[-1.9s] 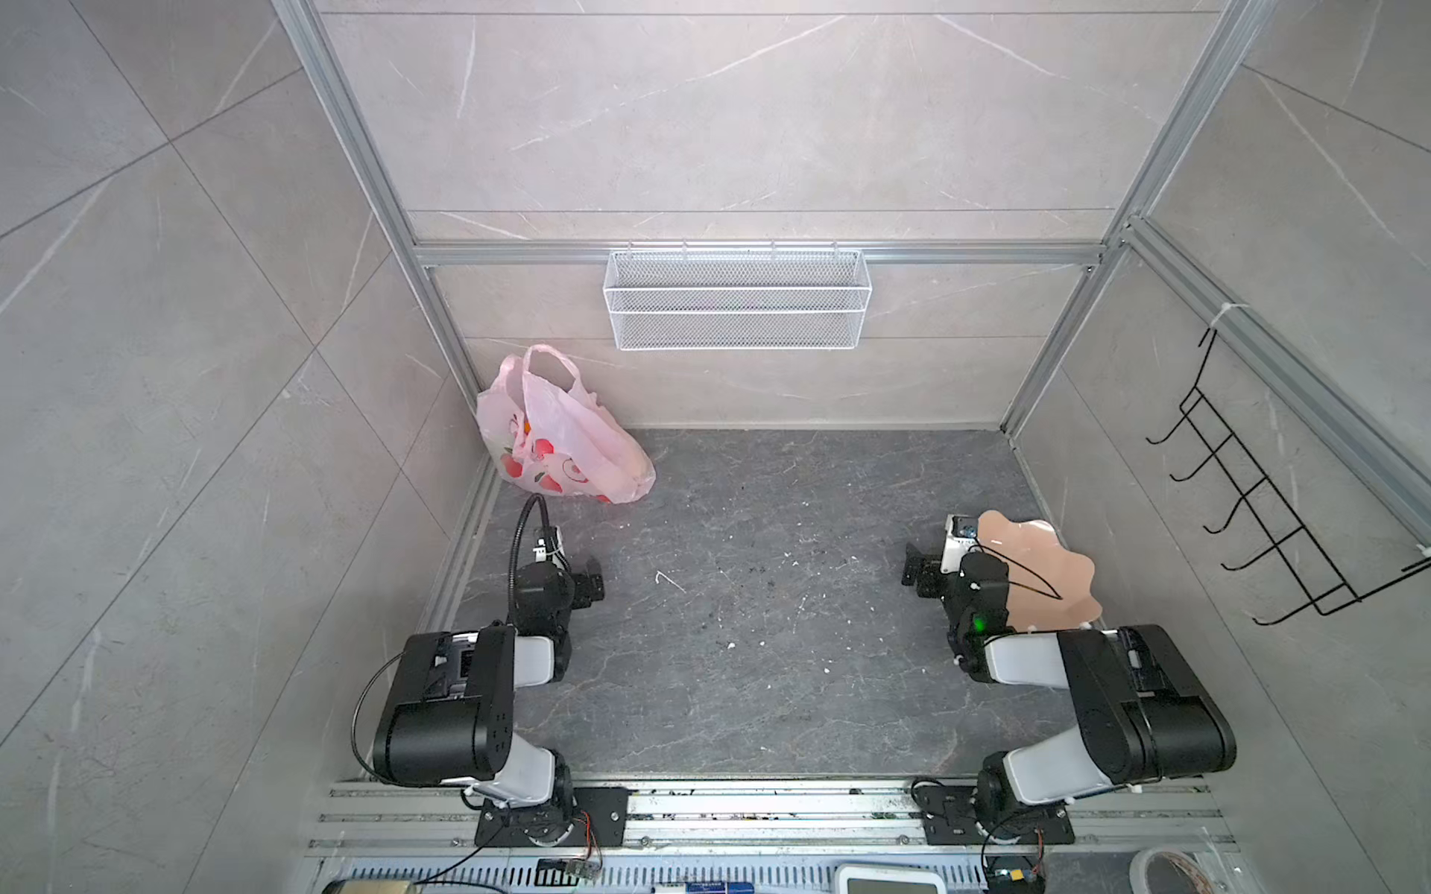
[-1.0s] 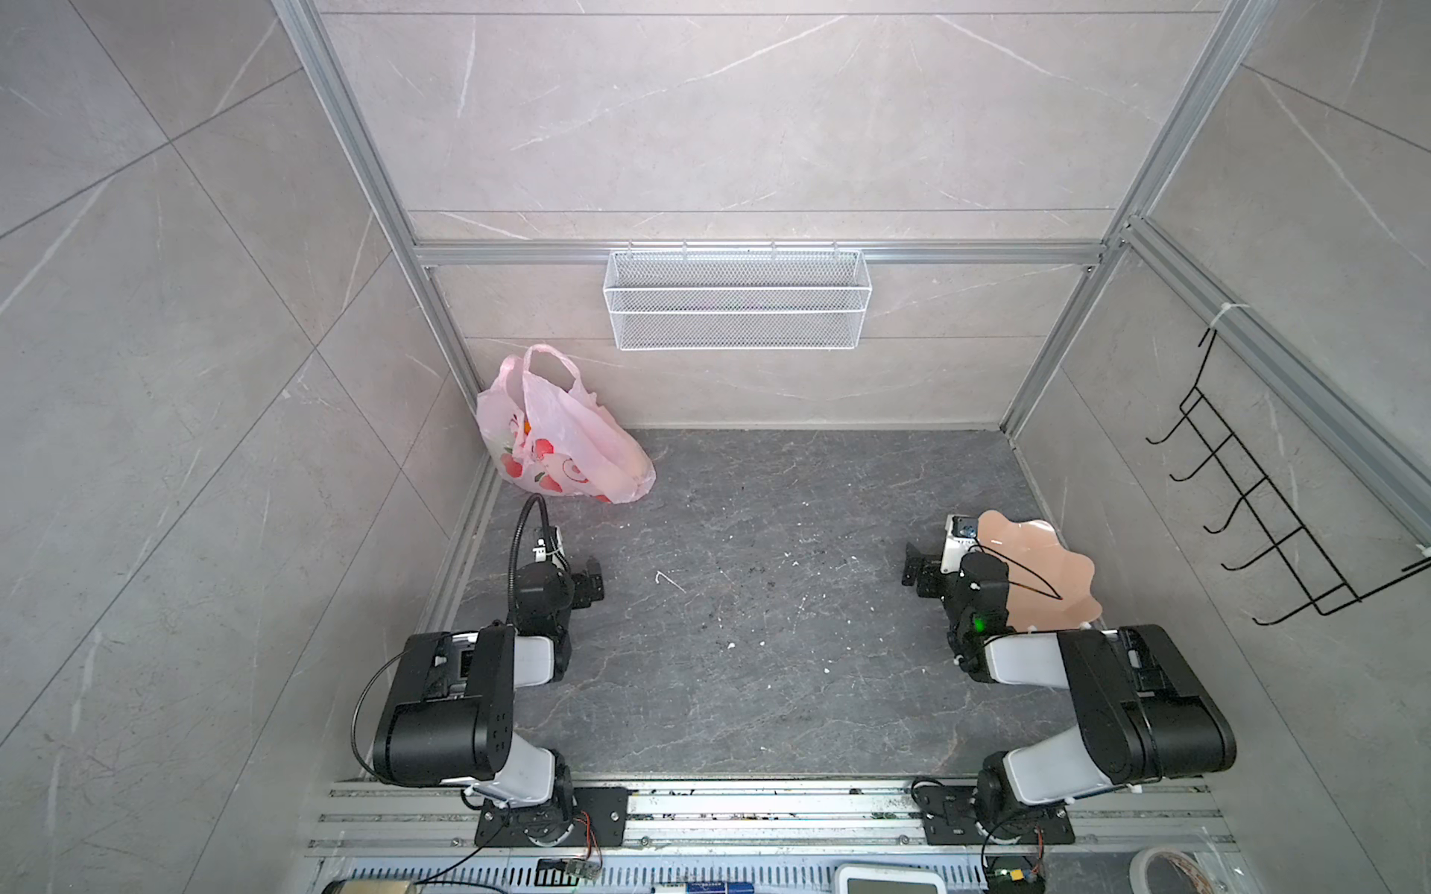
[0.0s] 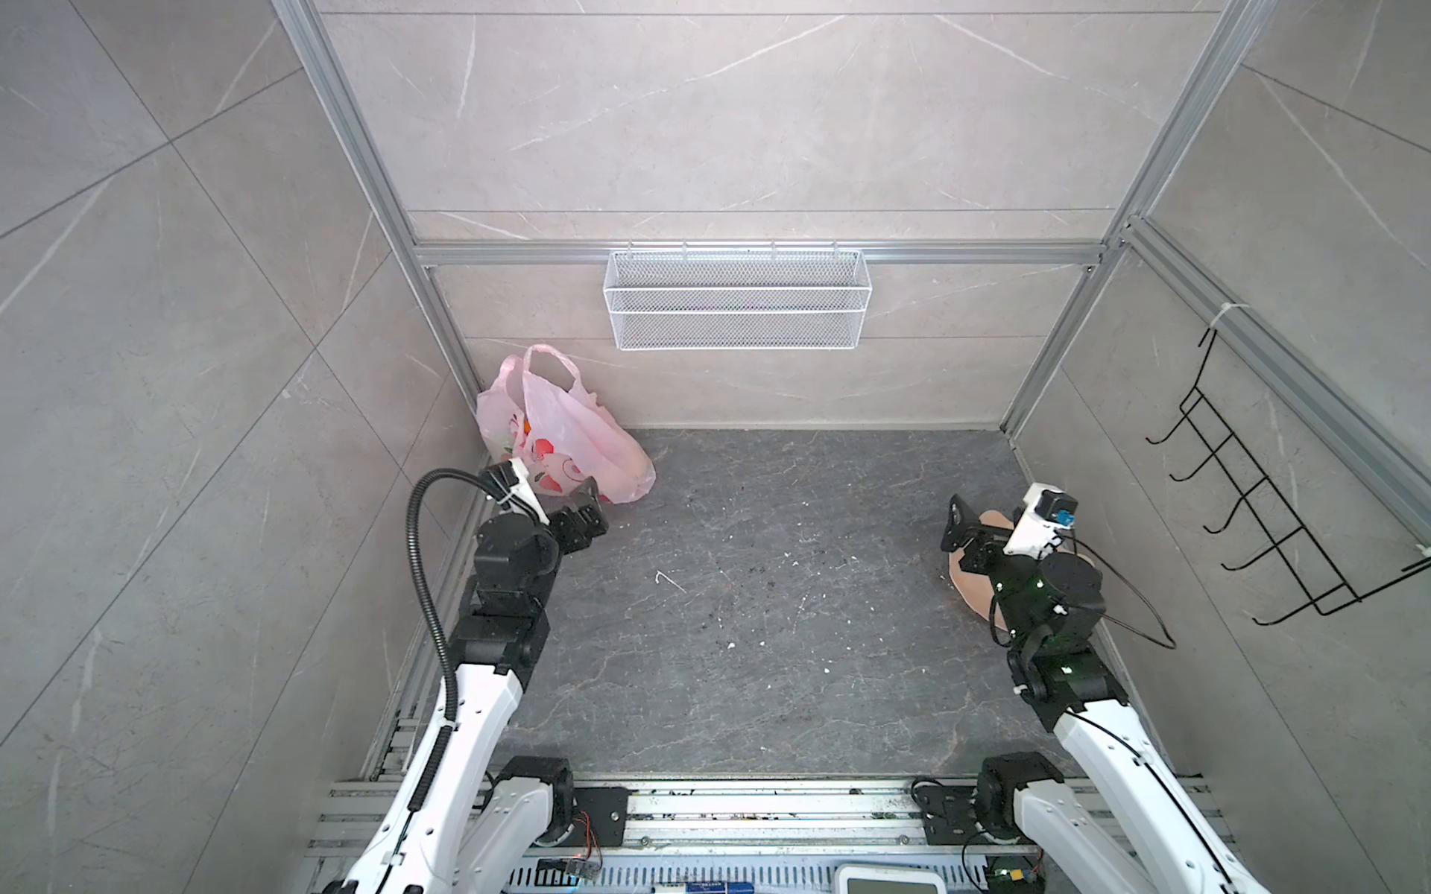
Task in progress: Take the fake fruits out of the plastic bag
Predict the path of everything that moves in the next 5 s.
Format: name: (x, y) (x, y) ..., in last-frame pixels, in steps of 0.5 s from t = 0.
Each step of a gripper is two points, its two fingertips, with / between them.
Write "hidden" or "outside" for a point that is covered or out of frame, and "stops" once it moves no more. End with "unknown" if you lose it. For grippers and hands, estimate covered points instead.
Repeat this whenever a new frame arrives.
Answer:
pink plastic bag: (561, 436) (561, 436) (561, 436) (566, 438) (572, 440) (593, 447) (698, 519) (778, 550) (792, 564) stops
red fake apple: hidden hidden hidden hidden hidden hidden (722, 514) (799, 553) (812, 565) stops
yellow fake banana: hidden hidden hidden hidden hidden hidden (727, 498) (807, 536) (821, 545) stops
left gripper: (590, 483)/(601, 523) (565, 407)/(579, 434) (543, 362)/(558, 379) (548, 374)/(557, 384) (555, 378)/(559, 384) (597, 387)/(601, 393) (749, 440)/(751, 449) (835, 489)/(833, 500) (850, 493)/(839, 527) (807, 517)/(793, 559) (787, 542)/(776, 582)
right gripper: (955, 498)/(946, 543) (977, 500)/(965, 542) (987, 506)/(974, 546) (977, 516)/(966, 554) (970, 519)/(959, 554) (966, 523)/(955, 557) (961, 525)/(952, 559) (958, 527)/(949, 561) (946, 520)/(944, 554) (870, 529)/(872, 568) (824, 544)/(828, 584)

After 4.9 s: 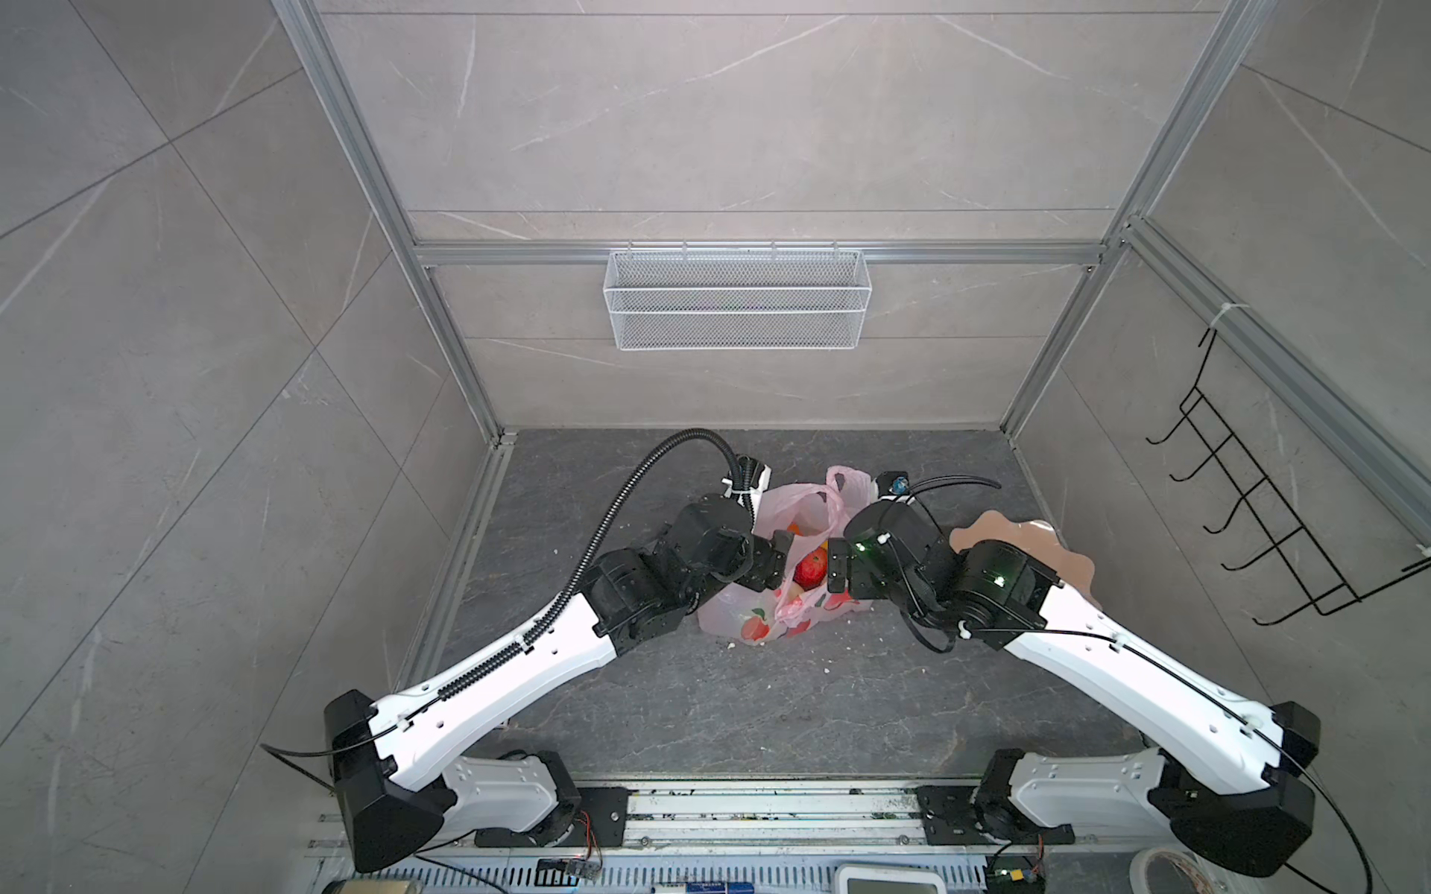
pink plastic bag: (791, 563) (789, 561) (805, 563) (802, 564) (792, 569) (782, 570) (777, 558) (769, 564) (760, 572) (762, 572) (772, 576)
left gripper: (789, 539)/(778, 579) (771, 563)/(765, 599) (814, 554)/(805, 592) (834, 550)/(820, 576) (793, 550)/(786, 567) (752, 544)/(750, 553) (712, 527)/(712, 538) (679, 545)/(678, 557) (653, 517)/(659, 549) (788, 532)/(782, 559) (757, 536)/(750, 552)
right gripper: (830, 543)/(832, 586) (789, 550)/(801, 574) (856, 543)/(861, 554) (859, 545)/(863, 556) (867, 554)/(870, 564) (873, 558)/(876, 567) (873, 547)/(875, 557) (864, 566)/(865, 577) (848, 583)/(848, 594) (851, 577)/(851, 588) (861, 582)/(861, 593)

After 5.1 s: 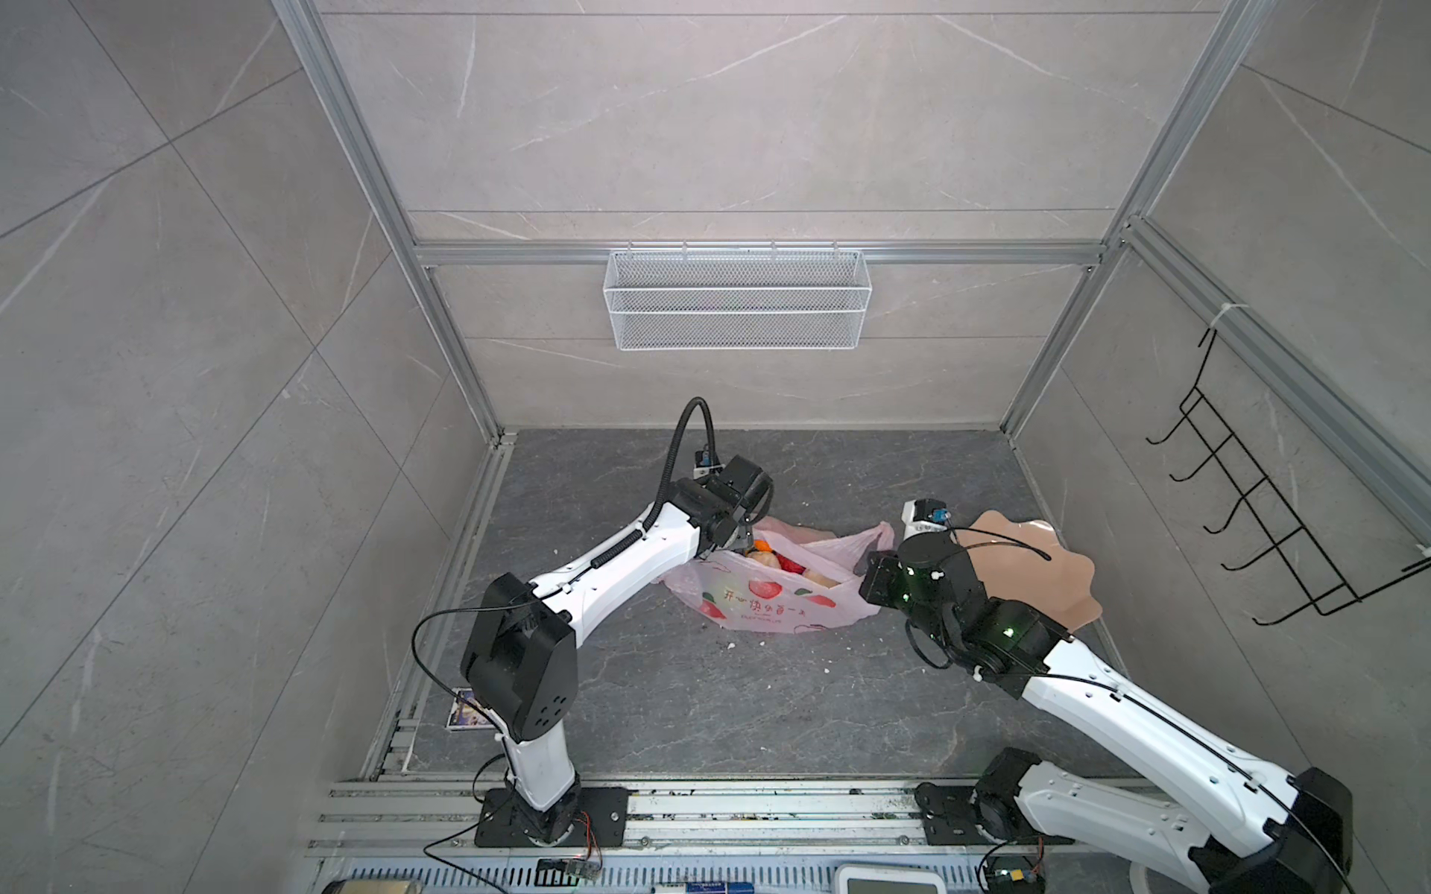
left gripper: (745, 536)/(738, 550) (719, 566)/(710, 575) (715, 580)/(708, 587) (700, 571)/(695, 580) (699, 551)/(696, 560) (703, 543)/(701, 552) (708, 543)/(706, 552) (709, 543)/(707, 552) (713, 549)/(710, 558) (721, 565)/(719, 576) (721, 579)/(718, 591)
right gripper: (863, 583)/(863, 595) (865, 585)/(865, 596) (863, 582)/(863, 593) (871, 583)/(871, 594) (875, 572)/(877, 583) (860, 541)/(865, 573) (811, 554)/(825, 589) (795, 580)/(813, 610) (796, 572)/(810, 597) (808, 545)/(811, 560) (815, 539)/(818, 552)

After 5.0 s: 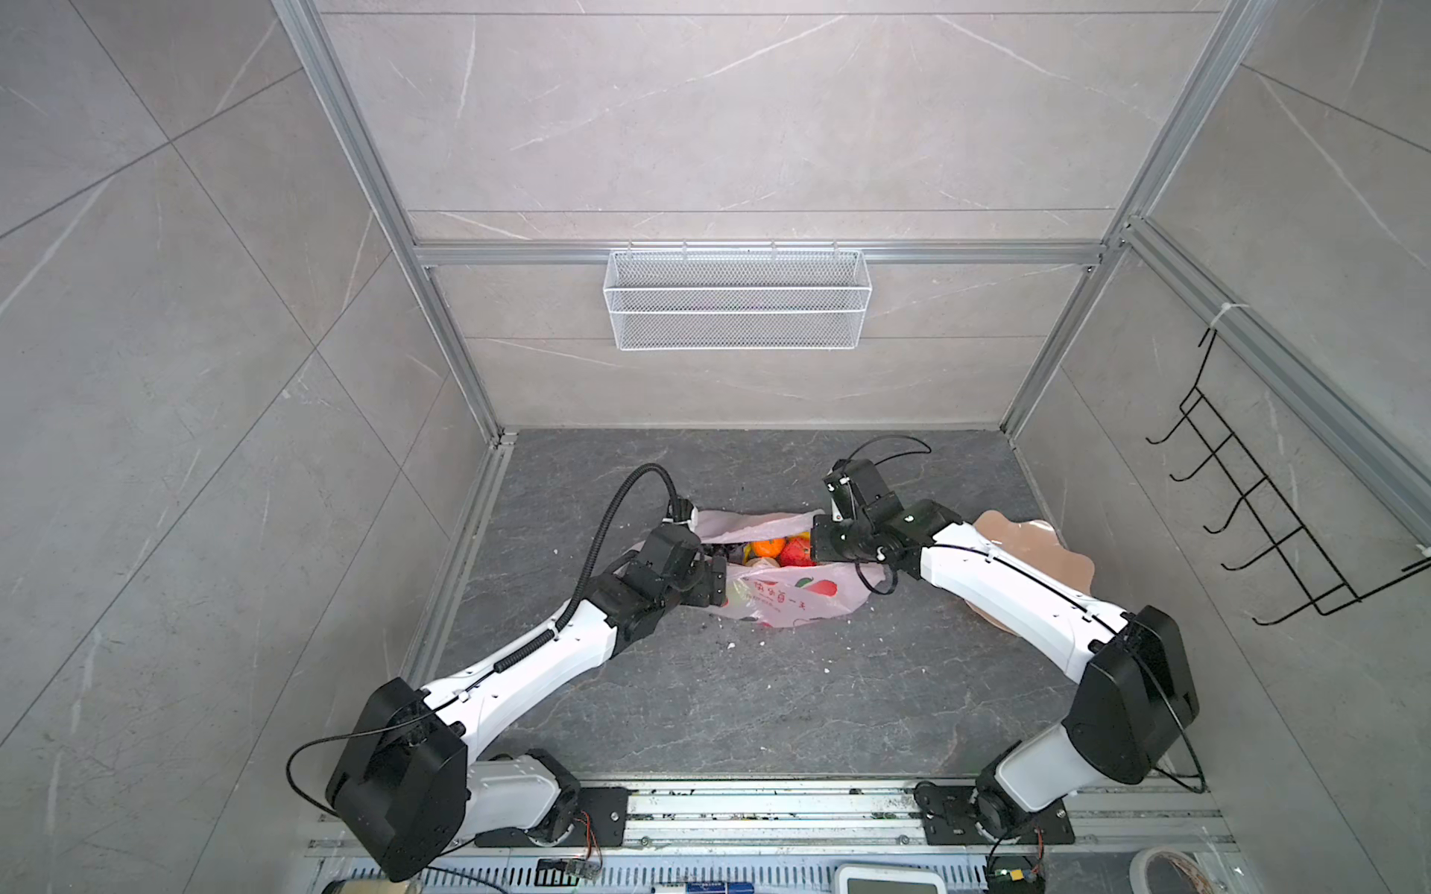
pink plastic bag: (774, 568) (771, 568) (770, 552) (774, 542) (776, 541) (776, 543) (776, 548) (773, 548) (769, 544) (765, 541) (758, 541)
left gripper: (722, 581)/(720, 592) (700, 557)/(698, 568) (697, 566)/(695, 577) (709, 569)/(707, 580) (719, 571)/(717, 582) (720, 572)/(718, 583) (719, 572)/(716, 583) (711, 566)/(708, 578) (700, 556)/(696, 568) (689, 545)/(684, 559) (700, 536)/(691, 552)
right gripper: (814, 539)/(816, 552) (836, 541)/(838, 552) (824, 493)/(827, 503) (828, 468)/(832, 484) (786, 509)/(792, 541) (786, 536)/(798, 561) (806, 545)/(816, 562) (819, 547)/(827, 559) (829, 545)/(835, 557) stops

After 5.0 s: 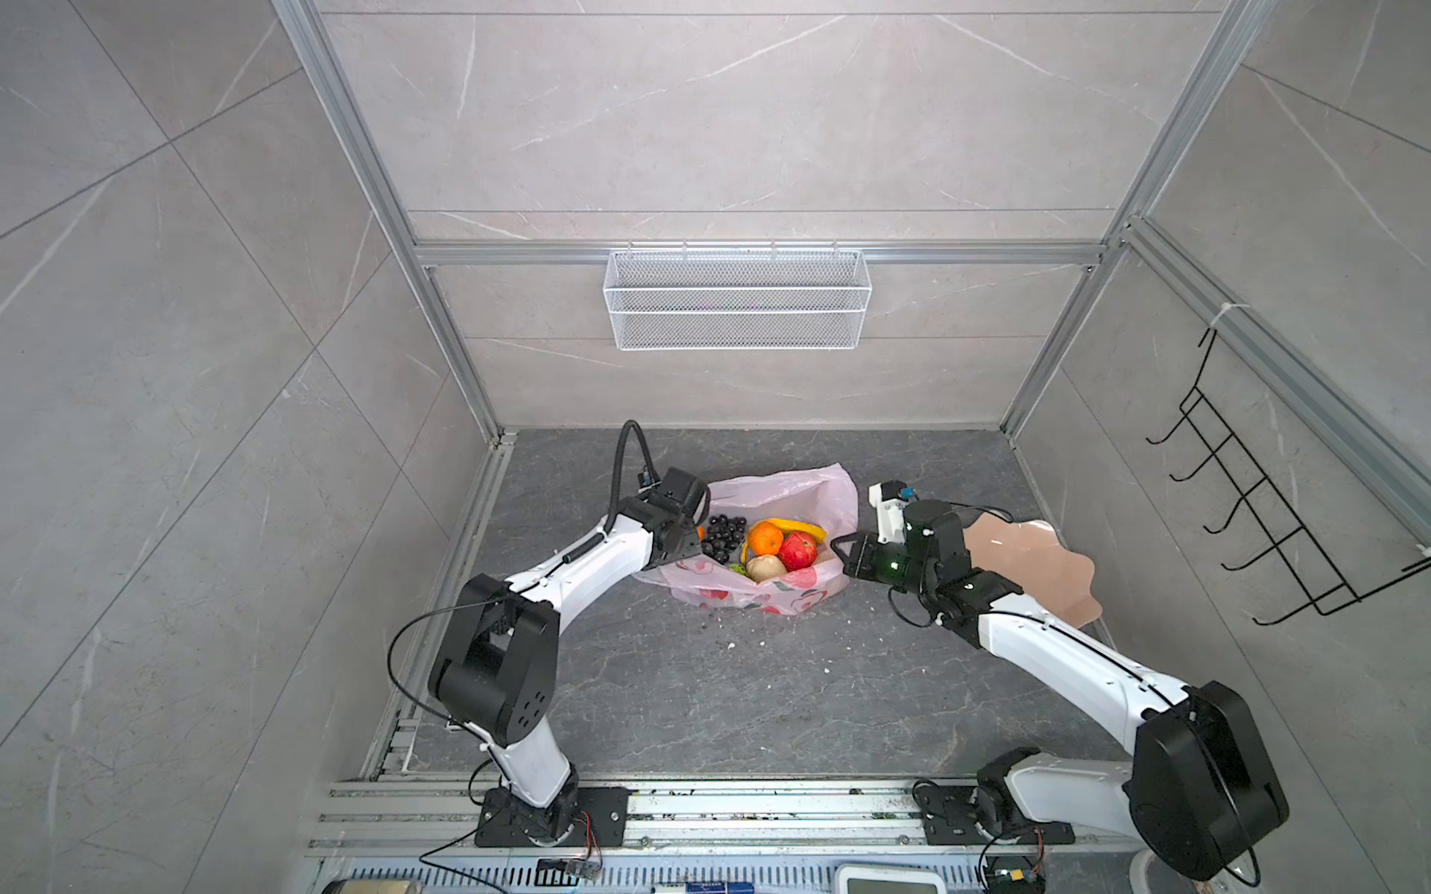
yellow fake banana: (789, 527) hidden (747, 534) (747, 534) (754, 531) (775, 528) (779, 529) (780, 528) (771, 517) stops
left gripper: (700, 536)/(691, 552) (655, 548)/(652, 558) (664, 536)/(662, 545) (660, 538)/(658, 547) (658, 539)/(656, 548) (650, 539)/(648, 548) (669, 542)/(666, 552) (675, 575)/(670, 586) (687, 587)/(683, 599) stops
right gripper: (832, 543)/(843, 561) (845, 556)/(852, 567) (838, 536)/(845, 557) (790, 551)/(806, 575) (795, 538)/(807, 557) (821, 507)/(827, 518) (823, 508)/(827, 517) (824, 503)/(828, 512) (805, 476)/(810, 485) (799, 480)/(801, 503) (806, 517)/(812, 534)

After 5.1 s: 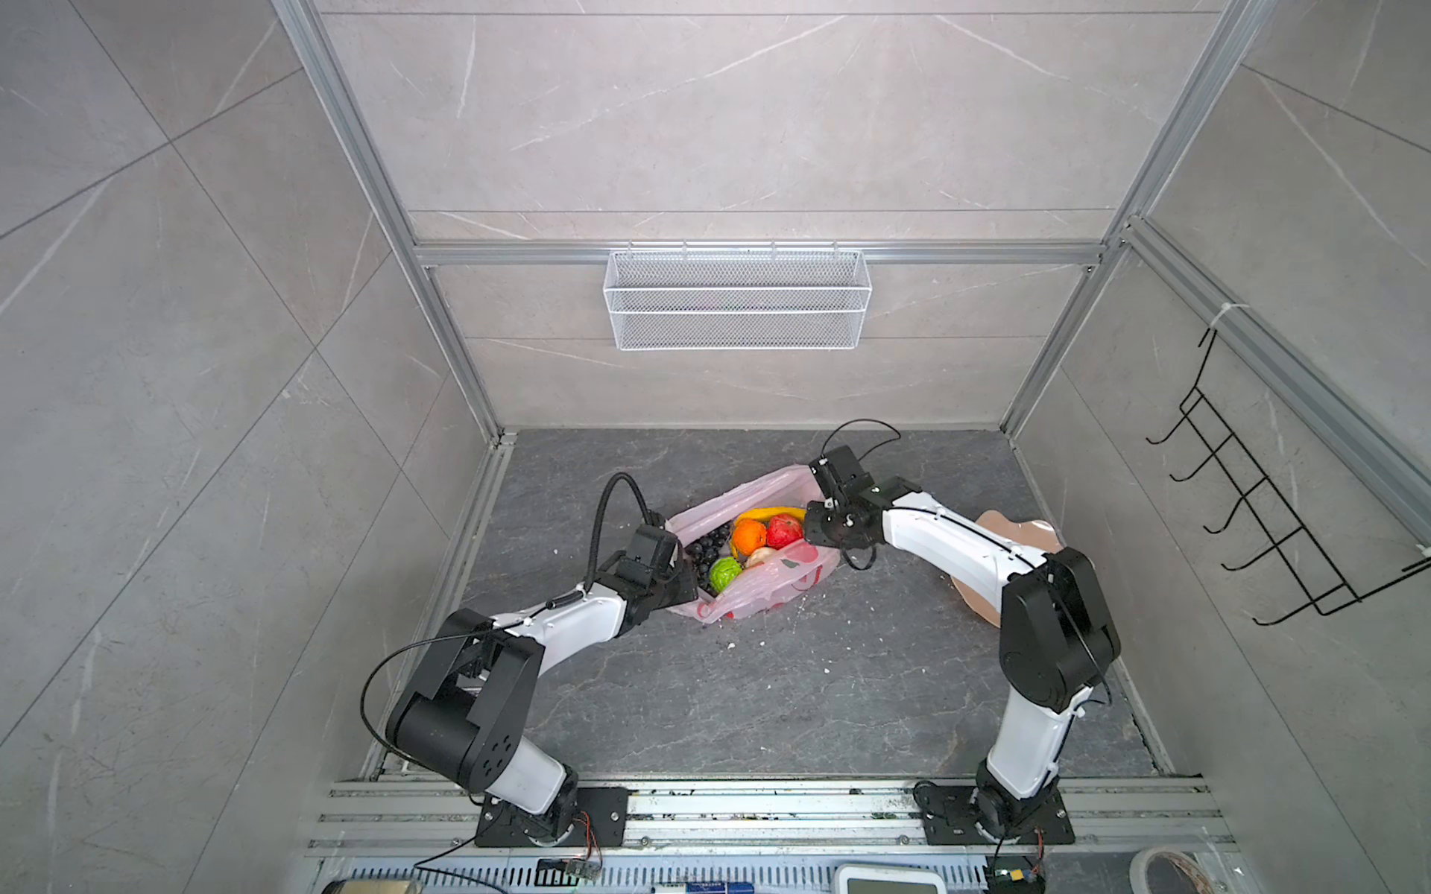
pink plastic bag: (754, 548) (756, 552) (758, 548) (756, 548) (745, 552) (732, 548) (731, 550) (733, 556) (740, 563) (680, 542) (674, 547)
large fake orange: (747, 536) (749, 539) (749, 537) (749, 536) (741, 538) (738, 537) (736, 536) (736, 536) (736, 538) (683, 528) (666, 524)
red fake apple: (783, 532) (785, 536) (785, 536) (785, 536) (774, 549) (769, 544) (767, 543) (769, 541) (771, 543) (719, 524) (702, 520)
yellow fake banana: (769, 514) (777, 522) (780, 521) (780, 521) hidden hidden hidden (745, 525) (768, 531) (704, 509) hidden
dark fake grapes: (707, 552) (704, 554) (708, 548) (711, 545) (703, 531) (700, 532) (696, 534) (691, 543) (691, 551) (641, 533) (627, 532)
green fake fruit: (724, 574) (724, 570) (724, 568) hidden hidden (713, 563) (707, 567) (707, 572) (704, 570) (654, 557) (648, 560)
round beige fake fruit: (762, 561) (765, 563) (765, 561) (767, 561) (761, 561) (756, 565) (749, 568) (747, 570) (745, 568) (692, 553) (686, 549)
small fake orange: hidden hidden hidden hidden (675, 523) hidden (675, 516) (671, 525) hidden (617, 519) (607, 524)
left gripper: (695, 583)/(691, 595) (681, 581)/(676, 590) (690, 562)/(686, 588) (693, 542)/(682, 552) (670, 514)/(661, 521) (679, 535)/(668, 544) (673, 570)/(664, 579) (669, 595)/(662, 604) (666, 605)/(660, 614) (620, 589)/(614, 598) (628, 600)/(621, 609)
right gripper: (807, 523)/(814, 539) (845, 563)/(848, 574) (850, 555)/(852, 566) (852, 554)/(854, 565) (850, 575)/(850, 586) (827, 575)/(827, 586) (817, 576)/(819, 588) (795, 531)/(798, 559) (817, 525)/(821, 540) (743, 498)/(748, 511) (730, 496)/(735, 510)

